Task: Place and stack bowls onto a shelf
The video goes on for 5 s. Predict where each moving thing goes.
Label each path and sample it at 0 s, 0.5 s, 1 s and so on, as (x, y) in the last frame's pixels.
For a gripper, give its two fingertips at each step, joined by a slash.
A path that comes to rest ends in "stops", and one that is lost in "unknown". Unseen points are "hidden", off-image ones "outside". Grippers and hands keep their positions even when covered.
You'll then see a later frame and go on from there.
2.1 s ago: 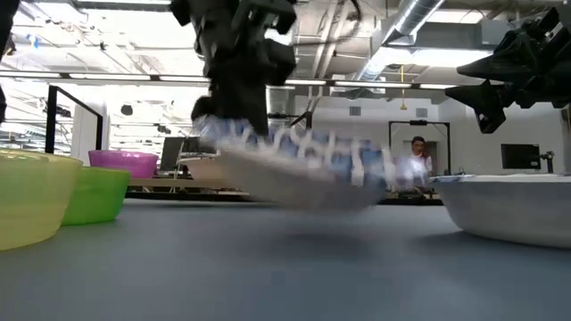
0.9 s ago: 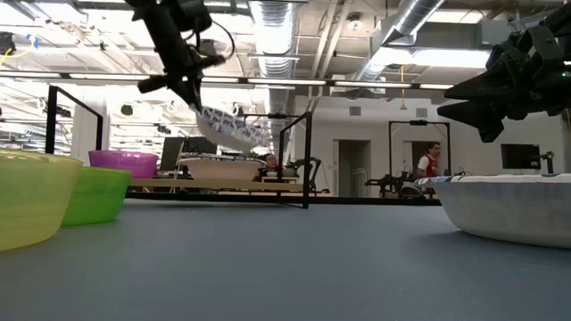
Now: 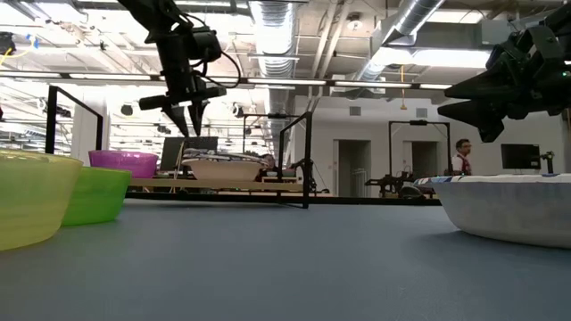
blue-patterned white paper bowl: (530, 210) (530, 210) (530, 210) (530, 210) (530, 210) (530, 210) (514, 205) (439, 81) (351, 80) (263, 118) (227, 139)
robot's left gripper: (189, 137)/(199, 135) (226, 126)/(238, 118) (301, 82)/(310, 64) (359, 145)/(382, 110) (410, 183)/(447, 145) (423, 205)/(460, 174) (428, 199)/(429, 198) (364, 77)/(364, 77) (253, 58)/(253, 58) (205, 103)/(205, 103) (201, 126)/(201, 126)
robot's right gripper: (447, 94)/(440, 112) (447, 94)/(440, 112) (447, 94)/(440, 112) (448, 99)/(440, 117) (448, 100)/(441, 118) (448, 99)/(441, 118) (448, 99)/(441, 118) (448, 100)/(440, 118) (448, 100)/(440, 118) (447, 100)/(440, 118) (446, 113)/(440, 130)

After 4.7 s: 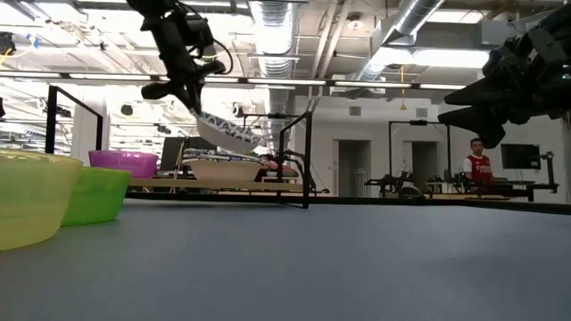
blue-patterned white paper bowl: (224, 164) (225, 164) (225, 164) (226, 164) (226, 164) (225, 164) (223, 164) (221, 164) (231, 164) (243, 163) (256, 163)
blue-patterned white paper bowl: (227, 133) (227, 143) (227, 154) (227, 160) (227, 160) (226, 160) (224, 160) (223, 160) (232, 160) (245, 159) (257, 159)
blue-patterned white paper bowl: (224, 169) (224, 169) (224, 169) (224, 169) (224, 169) (224, 169) (222, 169) (220, 169) (230, 169) (243, 169) (256, 169)
robot's left gripper: (200, 117)/(200, 117) (199, 131)/(199, 131) (199, 132)/(206, 129) (188, 134)/(199, 131) (208, 138)/(212, 137) (201, 148)/(201, 148) (189, 154)/(189, 154) (192, 134)/(192, 134) (200, 159)/(200, 159) (217, 153)/(217, 153) (219, 95)/(219, 95)
robot's right gripper: (447, 102)/(440, 121) (446, 117)/(440, 133) stops

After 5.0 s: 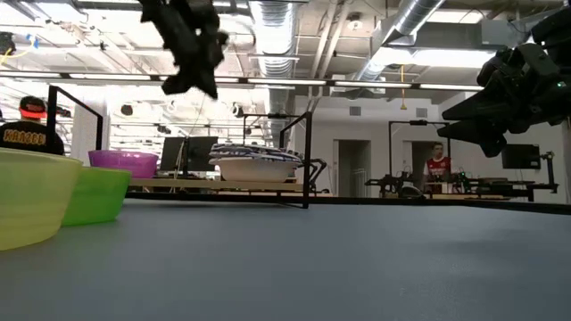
green plastic bowl: (73, 195) (73, 195) (73, 195) (73, 195) (95, 194) (152, 144) (217, 81) (196, 97) (162, 105) (150, 113) (138, 125)
robot's left gripper: (219, 95)/(219, 95) (214, 62)/(213, 50) (147, 140)/(131, 132) (102, 185)/(81, 180) (110, 192)/(110, 192) (158, 157)/(158, 157) (210, 91)/(210, 91) (188, 93)/(188, 93) (153, 101)/(153, 101) (141, 104)/(141, 104) (125, 118)/(125, 118)
robot's right gripper: (445, 116)/(439, 133) (445, 116)/(439, 133) (445, 116)/(439, 133) (445, 116)/(440, 133) (445, 116)/(440, 133) (445, 116)/(439, 133) (445, 116)/(439, 133) (445, 116)/(439, 133) (445, 116)/(439, 133) (445, 133)/(441, 148) (445, 135)/(441, 150)

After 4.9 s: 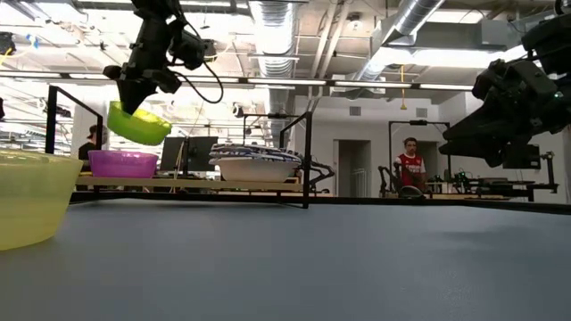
green plastic bowl: (138, 124) (137, 131) (137, 138) (138, 141) (130, 149) (130, 149) (130, 149) (130, 150) (130, 154) (130, 159) (130, 160)
robot's left gripper: (126, 117)/(126, 117) (125, 128)/(125, 128) (123, 134)/(123, 134) (125, 135)/(125, 135) (120, 134)/(127, 135) (126, 116)/(130, 114) (118, 133)/(118, 133) (123, 139)/(123, 139) (126, 123)/(126, 123) (121, 139)/(121, 139) (144, 100)/(144, 100)

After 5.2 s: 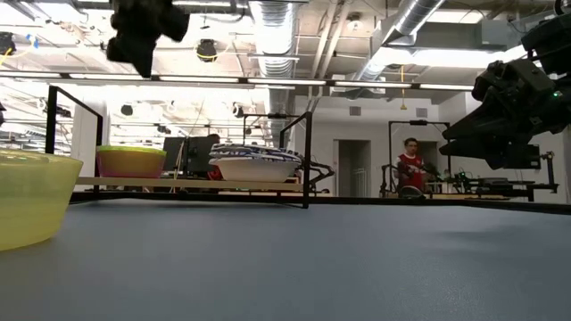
yellow plastic bowl: (9, 199) (9, 199) (9, 199) (21, 178) (35, 152) (116, 113) (163, 98) (159, 105) (148, 116) (140, 127) (140, 133)
robot's left gripper: (148, 78)/(148, 78) (147, 52)/(137, 32) (60, 142)/outside outside outside (139, 111)/(139, 111) (142, 106)/(142, 106) (152, 100)/(152, 100) (145, 121)/(145, 121) (133, 130)/(133, 130) (138, 133)/(138, 133)

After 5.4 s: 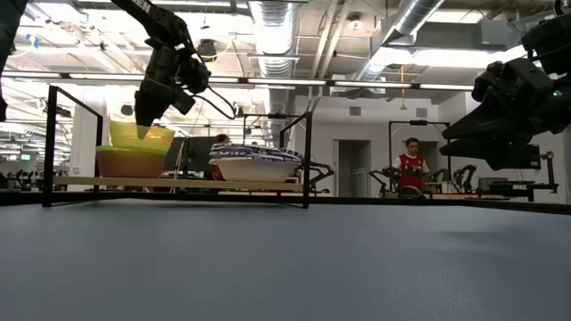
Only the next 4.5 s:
yellow plastic bowl: (142, 137) (142, 137) (142, 137) (137, 136) (137, 137) (134, 142) (138, 152) stops
robot's left gripper: (138, 138)/(138, 138) (140, 138)/(140, 138) (141, 139)/(141, 139) (133, 137)/(133, 137) (133, 137)/(133, 137) (132, 141)/(132, 141) (136, 147)/(136, 147) (143, 137)/(144, 133) (177, 89)/(181, 74) outside

